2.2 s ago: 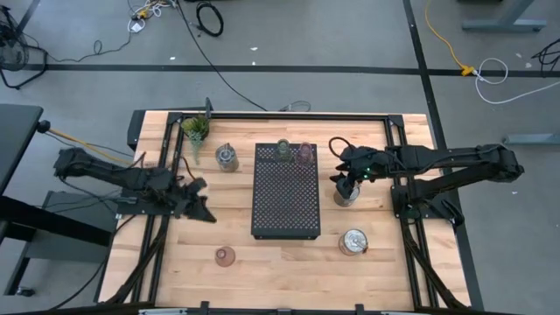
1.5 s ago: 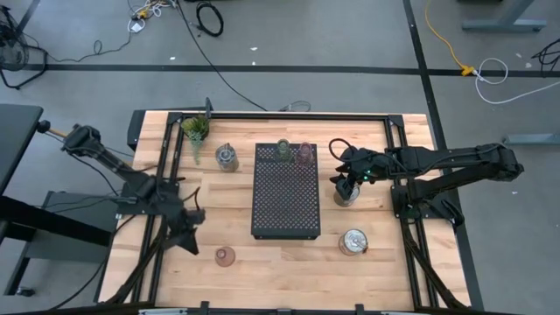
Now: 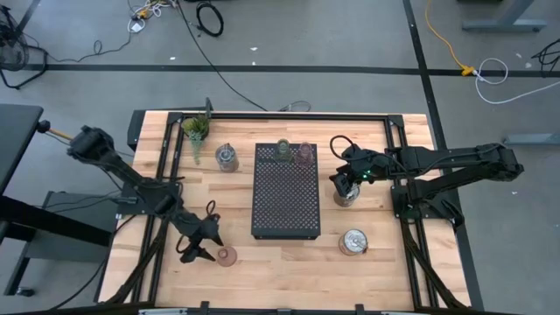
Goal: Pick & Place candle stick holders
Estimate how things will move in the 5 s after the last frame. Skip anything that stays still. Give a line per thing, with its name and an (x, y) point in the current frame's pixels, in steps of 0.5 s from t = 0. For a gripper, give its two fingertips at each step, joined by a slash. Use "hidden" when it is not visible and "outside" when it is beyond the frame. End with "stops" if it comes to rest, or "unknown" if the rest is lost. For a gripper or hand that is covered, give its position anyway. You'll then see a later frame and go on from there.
pink glass candle holder: (227, 256) (228, 255) (229, 254) (230, 254) (231, 254) (236, 231) (243, 196) (251, 168) (260, 155) (262, 151) (265, 154)
robot's left gripper: (222, 248)/(215, 261) (229, 247)/(223, 260) (234, 246)/(228, 259) (233, 250)/(231, 256) (237, 248)/(235, 253) (232, 248)/(229, 253) (240, 184)/(242, 191) (254, 160)/(257, 165) (263, 145)/(265, 151) (264, 145)/(267, 150) (267, 147)/(270, 153)
robot's right gripper: (329, 177)/(337, 170) (329, 176)/(337, 169) (329, 176)/(337, 169) (329, 176)/(337, 169) (329, 176)/(336, 169) (329, 177)/(336, 168) (327, 176)/(333, 166) (323, 175)/(328, 164) stops

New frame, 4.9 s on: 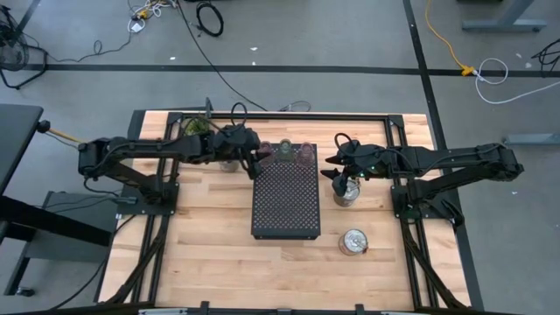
robot's left gripper: (267, 147)/(270, 153) (267, 145)/(269, 150) (267, 145)/(269, 150) (267, 145)/(270, 150) (268, 146)/(270, 151) (268, 147)/(271, 152) (270, 146)/(273, 152) (269, 145)/(272, 152) (269, 144)/(273, 153) (267, 141)/(271, 150) (256, 146)/(259, 155)
robot's right gripper: (320, 171)/(325, 161) (320, 171)/(326, 161) (325, 168)/(331, 159) (324, 168)/(328, 161) (322, 168)/(327, 161) (323, 167)/(327, 160) (323, 167)/(327, 160) (323, 168)/(327, 161) (323, 167)/(328, 160) (334, 165)/(338, 158) (357, 183)/(361, 176)

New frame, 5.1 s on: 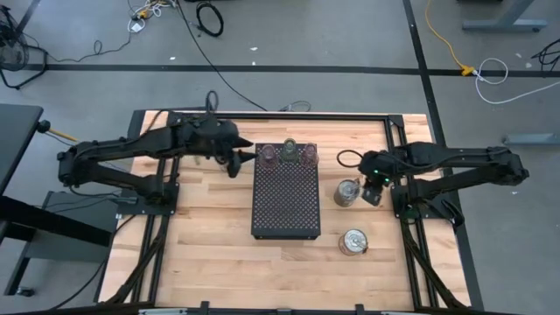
robot's left gripper: (253, 145)/(256, 154) (244, 153)/(246, 162) stops
robot's right gripper: (363, 188)/(366, 180) (383, 199)/(386, 192) (376, 203)/(379, 197) (367, 214)/(369, 209) (357, 202)/(359, 196) (357, 198)/(366, 186) (349, 201)/(359, 185) (349, 201)/(359, 185) (344, 201)/(354, 185) (339, 201)/(350, 185) (337, 199)/(347, 183)

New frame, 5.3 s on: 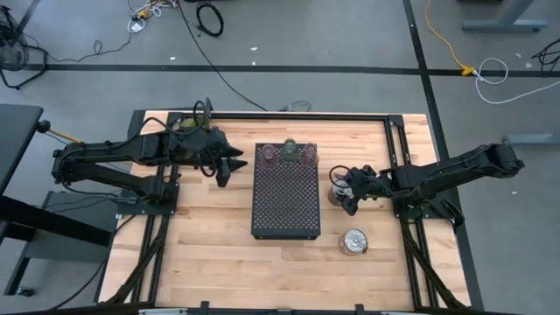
grey candle jar with lid: (341, 192) (343, 190) (347, 186) (351, 177) (349, 188) (330, 212) (309, 222) (300, 221) (293, 218) (287, 216) (286, 217)
robot's right gripper: (337, 198)/(347, 183) (337, 198)/(346, 184) (342, 192)/(351, 178) (347, 183)/(356, 167) (350, 191)/(356, 173) (336, 219)/(338, 199) (312, 233)/(314, 212) (295, 228)/(298, 206) (289, 228)/(292, 206) stops

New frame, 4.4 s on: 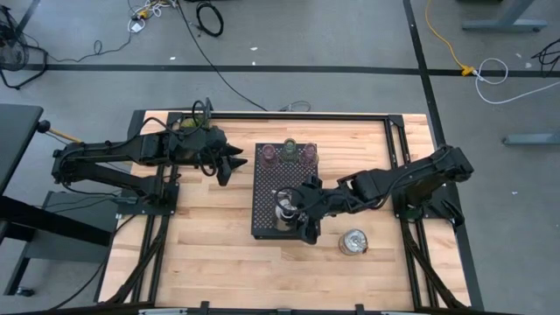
robot's right gripper: (286, 223)/(290, 201) (286, 225)/(290, 203) (288, 227)/(291, 204) (286, 227)/(290, 201) (288, 223)/(291, 197) (324, 214)/(329, 189) (357, 231)/(360, 206) (359, 249)/(361, 223) (355, 257)/(359, 231) (360, 254)/(362, 229) (355, 253)/(357, 228)

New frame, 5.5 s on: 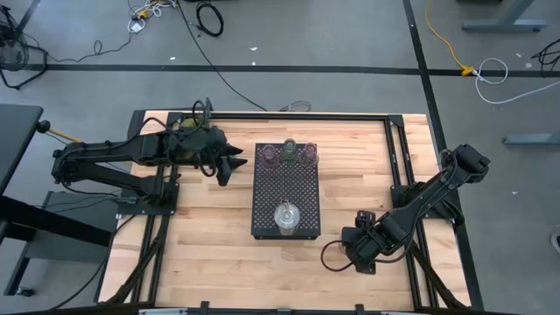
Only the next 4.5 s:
robot's right gripper: (354, 258)/(356, 233) (355, 256)/(357, 231) (352, 252)/(355, 227) (352, 253)/(354, 229) (350, 252)/(353, 228) (350, 255)/(352, 230) (347, 256)/(349, 232) (348, 258)/(348, 233) (345, 262)/(345, 237) (348, 257)/(348, 232)

